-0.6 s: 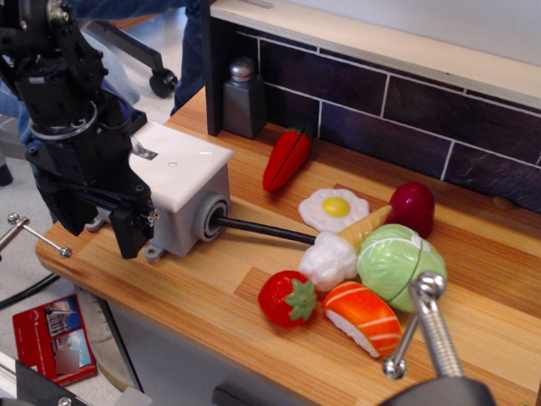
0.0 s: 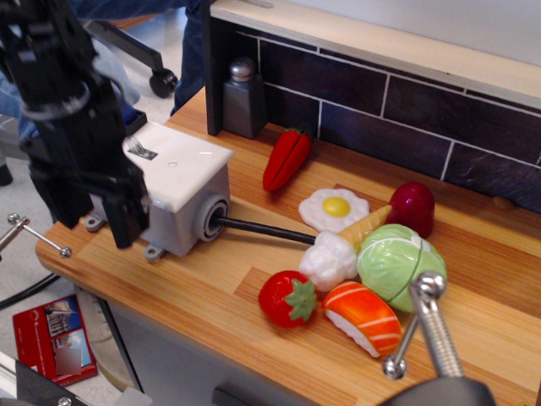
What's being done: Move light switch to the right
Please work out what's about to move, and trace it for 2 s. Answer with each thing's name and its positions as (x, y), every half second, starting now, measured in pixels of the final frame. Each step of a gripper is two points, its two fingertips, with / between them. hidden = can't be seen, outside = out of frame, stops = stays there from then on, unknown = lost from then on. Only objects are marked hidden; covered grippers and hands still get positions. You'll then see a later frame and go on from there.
black robot gripper: (73, 224)/(124, 245) (70, 148)/(126, 159) (103, 142)/(160, 150) (119, 150)/(179, 155) (123, 152)/(183, 156)

